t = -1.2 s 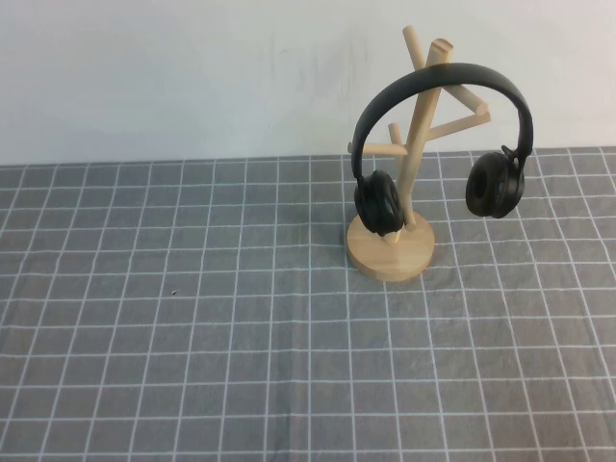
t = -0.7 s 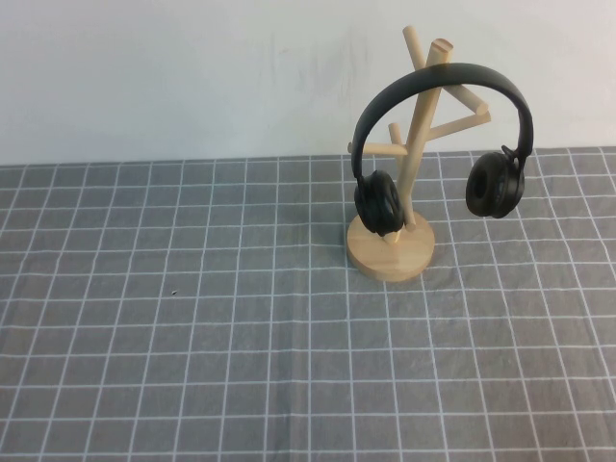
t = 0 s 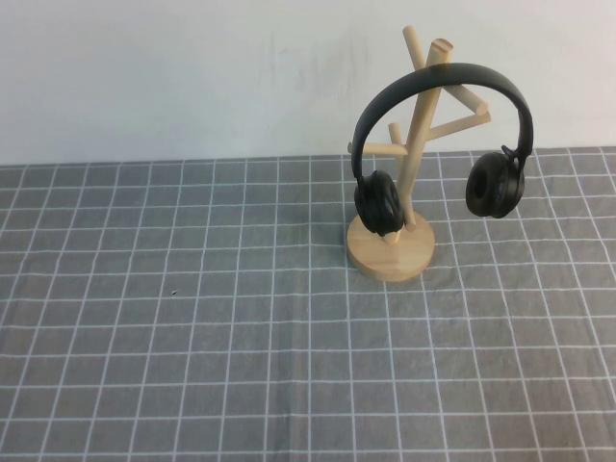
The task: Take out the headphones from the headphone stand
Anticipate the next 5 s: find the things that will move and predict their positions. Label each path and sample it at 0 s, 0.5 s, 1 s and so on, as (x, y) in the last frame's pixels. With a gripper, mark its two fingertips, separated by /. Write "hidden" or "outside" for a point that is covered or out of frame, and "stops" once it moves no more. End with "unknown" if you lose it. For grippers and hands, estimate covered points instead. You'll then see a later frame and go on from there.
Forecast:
robot's right gripper: outside outside outside outside outside (565, 132)/(576, 125) (489, 110)/(531, 77) (504, 69)/(553, 36) (489, 81)/(532, 47) (484, 40)/(485, 40) outside

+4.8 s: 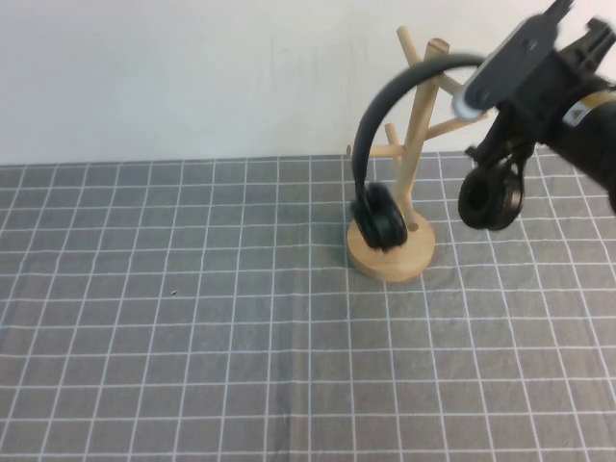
black headphones: (440, 150) (469, 137) (550, 219) (544, 305) (522, 375) stops
robot's right gripper: (513, 9)/(513, 9) outside outside (569, 304)/(570, 304) (557, 348)/(562, 346) (566, 280)/(598, 272) outside outside outside outside outside

